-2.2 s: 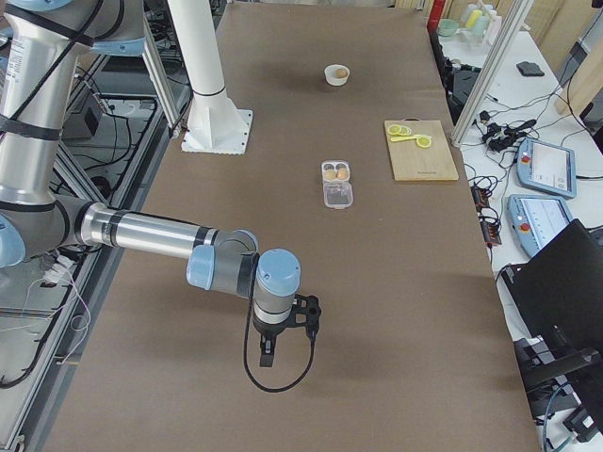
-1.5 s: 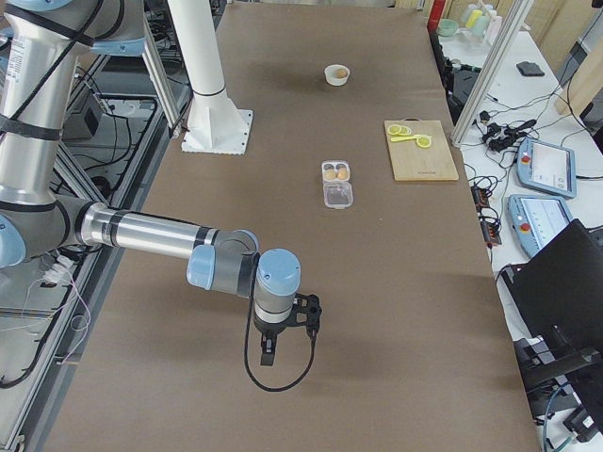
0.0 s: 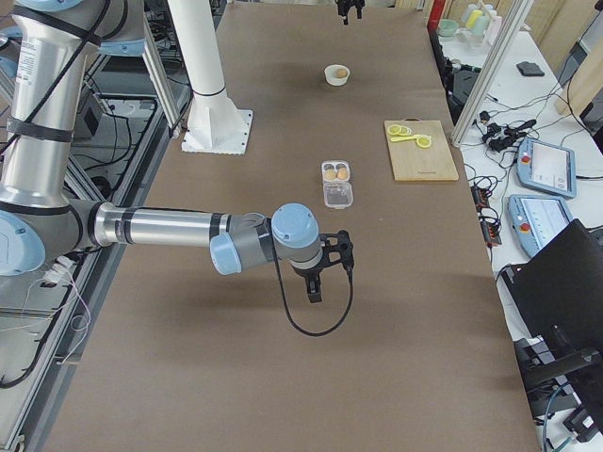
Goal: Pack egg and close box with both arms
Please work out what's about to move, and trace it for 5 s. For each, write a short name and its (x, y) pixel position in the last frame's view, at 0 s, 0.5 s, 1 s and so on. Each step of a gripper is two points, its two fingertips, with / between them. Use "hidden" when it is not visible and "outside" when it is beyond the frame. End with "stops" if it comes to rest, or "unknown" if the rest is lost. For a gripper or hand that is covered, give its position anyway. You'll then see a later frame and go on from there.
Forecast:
robot's left gripper: (357, 22)/(345, 27) (348, 50)/(336, 55) (342, 67)/(331, 72) (341, 70)/(332, 74) (341, 70)/(332, 75) stops
robot's right gripper: (313, 262)/(317, 294) (320, 242)/(322, 270) (321, 237)/(322, 263) stops

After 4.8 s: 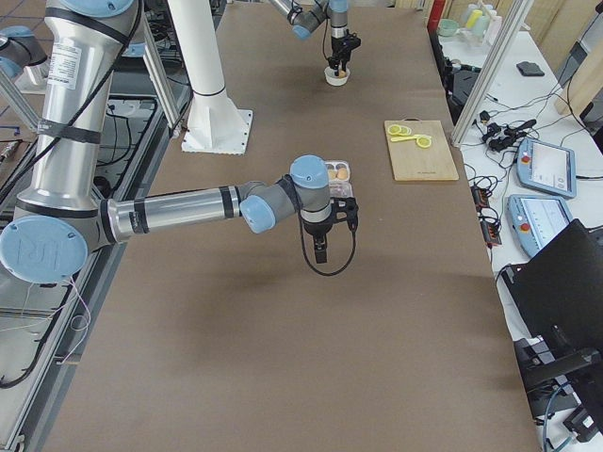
brown egg: (341, 73) (341, 73) (341, 72) (339, 79) (334, 93) (328, 109) (321, 125) (328, 137) (336, 150) hidden hidden
robot's left gripper: (341, 74)/(335, 78) (341, 75)/(335, 78) (341, 74)/(335, 77) (341, 73)/(334, 74) (337, 92)/(330, 91) (328, 111)/(319, 109) (323, 126)/(313, 125) (332, 137)/(321, 138) (340, 149)/(330, 152) (343, 155)/(333, 158) (340, 157)/(330, 161)

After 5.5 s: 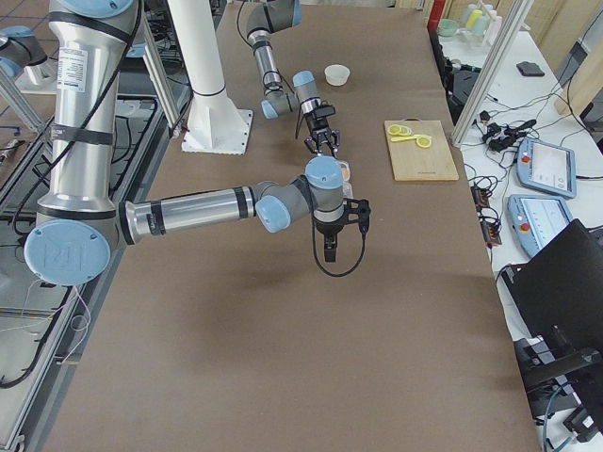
robot's left gripper: (334, 160)/(324, 163) (333, 161)/(323, 164) (333, 161)/(323, 164) (338, 156)/(318, 162) (342, 153)/(323, 158) (334, 154)/(333, 154) (325, 157)/(325, 157) (330, 159)/(330, 159) (335, 162)/(335, 162) stops
robot's right gripper: (333, 234)/(332, 260) (333, 233)/(332, 259) (334, 233)/(333, 259) (334, 232)/(334, 258) (335, 232)/(334, 258) (337, 229)/(336, 255) (338, 222)/(335, 248) (341, 212)/(336, 239) (340, 206)/(336, 232) (341, 204)/(336, 231) (349, 200)/(344, 226)

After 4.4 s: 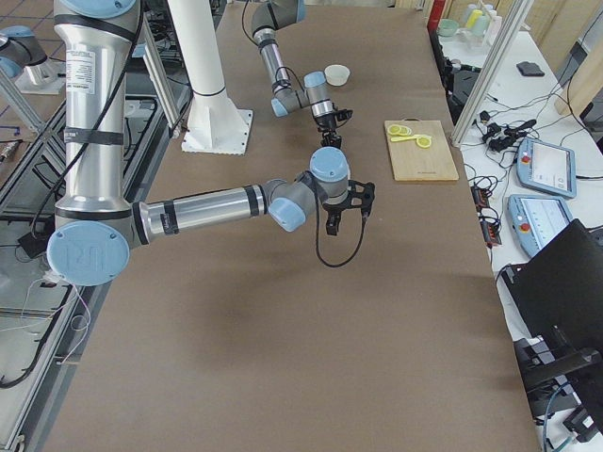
robot's right gripper: (341, 203)/(336, 230) (346, 204)/(341, 231) (352, 200)/(347, 226) (346, 204)/(344, 221) (342, 203)/(341, 211) (341, 207)/(340, 213) (340, 208)/(339, 214) (340, 208)/(339, 212) (340, 209)/(340, 210) stops

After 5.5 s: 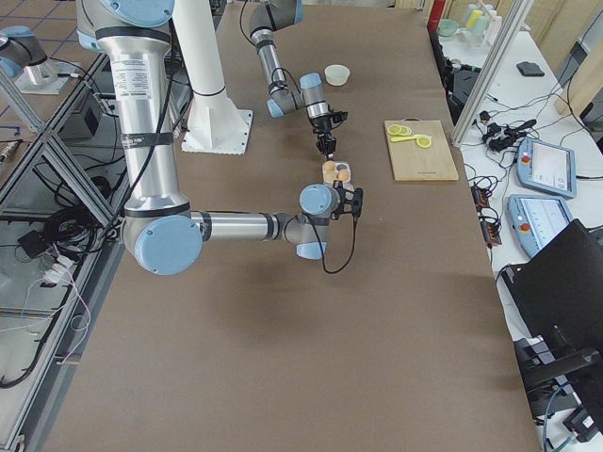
robot's right gripper: (342, 200)/(342, 201) (344, 196)/(344, 196) (345, 185)/(345, 185) (345, 177)/(345, 177) (345, 170)/(345, 171) (346, 164)/(346, 165) (345, 160)/(345, 161) (340, 157)/(340, 157) (338, 150)/(338, 151) (340, 138)/(338, 151) (339, 125)/(336, 148)

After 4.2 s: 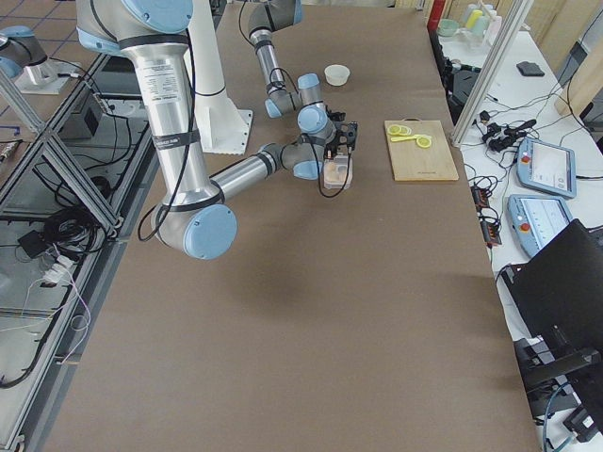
robot's left gripper: (327, 166)/(327, 166) (327, 166)/(327, 166) (327, 164)/(327, 164) (328, 150)/(328, 150) (322, 129)/(325, 129) (316, 80)/(314, 87) (328, 37)/(323, 48) (344, 8)/(337, 18) outside/(334, 6) outside/(324, 1) outside/(321, 2)
robot's right gripper: (338, 146)/(338, 149) (340, 132)/(337, 152) (342, 118)/(337, 141) (345, 111)/(337, 132) (352, 122)/(344, 143) (337, 172)/(334, 193) (316, 231)/(322, 255) (292, 283)/(296, 315) (274, 303)/(273, 337) stops

